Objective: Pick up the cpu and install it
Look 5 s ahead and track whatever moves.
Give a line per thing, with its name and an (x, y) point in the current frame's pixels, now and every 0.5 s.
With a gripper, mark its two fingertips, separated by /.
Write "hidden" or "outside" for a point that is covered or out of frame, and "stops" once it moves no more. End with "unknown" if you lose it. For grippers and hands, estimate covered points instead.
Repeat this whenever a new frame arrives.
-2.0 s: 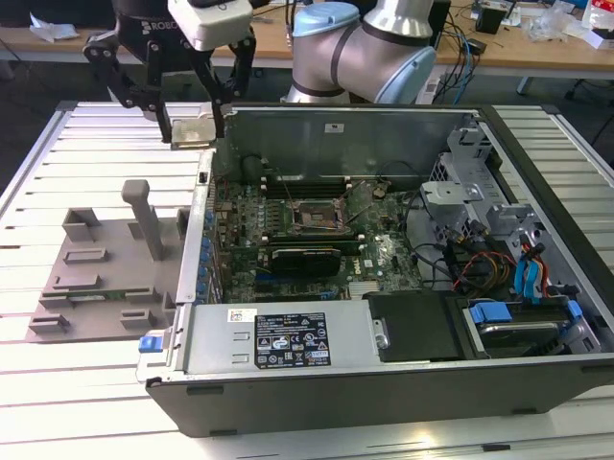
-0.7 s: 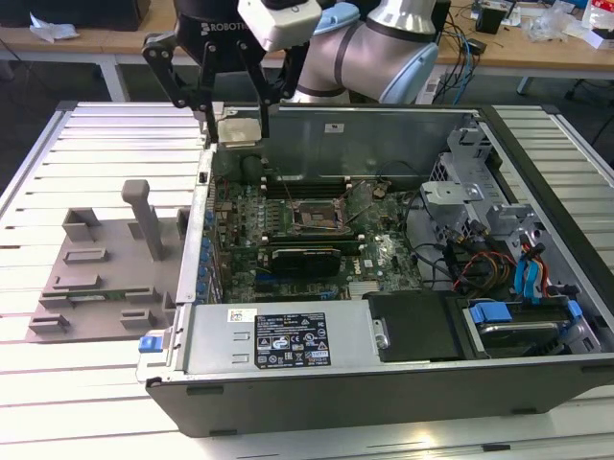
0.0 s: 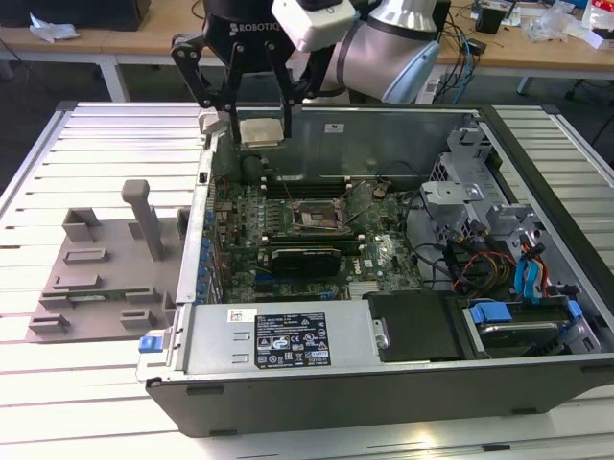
silver square CPU: (261, 132) (276, 132) (290, 132) (302, 133) (311, 134) (319, 134) (326, 135) (333, 136) stops
gripper: (281, 136)/(238, 140) (296, 136)/(254, 140) (311, 136)/(269, 140) (323, 136)/(282, 140) (338, 136)/(297, 140) (352, 136)/(311, 141) stops

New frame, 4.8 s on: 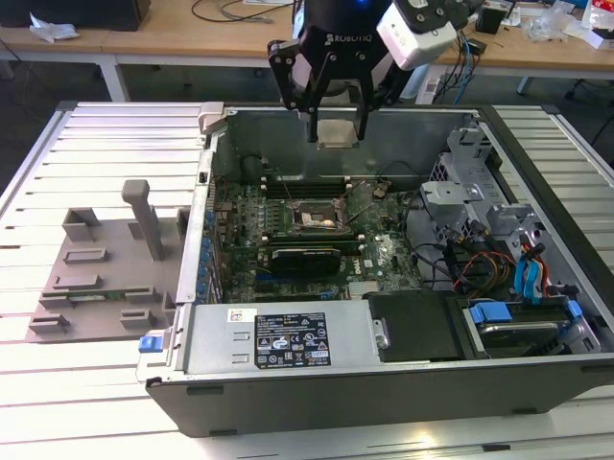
silver square CPU: (337, 134) (336, 137) (335, 135) (335, 130) (335, 132) (335, 134) (335, 138) (335, 143) (334, 149) (333, 151) (333, 154)
gripper: (355, 137)/(315, 139) (354, 141)/(315, 143) (353, 140)/(315, 142) (352, 135)/(314, 137) (351, 134)/(314, 136) (351, 138)/(315, 140) (351, 141)/(315, 143) (350, 145)/(315, 147) (350, 151)/(315, 152) (349, 154)/(314, 156) (348, 155)/(314, 157)

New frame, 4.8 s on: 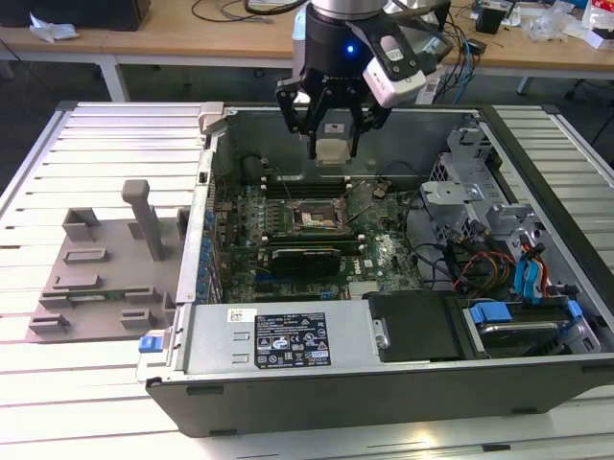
silver square CPU: (333, 152) (332, 156) (332, 160) (331, 164) (331, 167) (330, 168) (330, 170) stops
gripper: (348, 154)/(314, 156) (347, 158)/(314, 160) (347, 162)/(313, 164) (346, 165)/(313, 167) (346, 168)/(313, 170) (345, 169)/(313, 171) (345, 171)/(312, 173) (345, 173)/(312, 175) stops

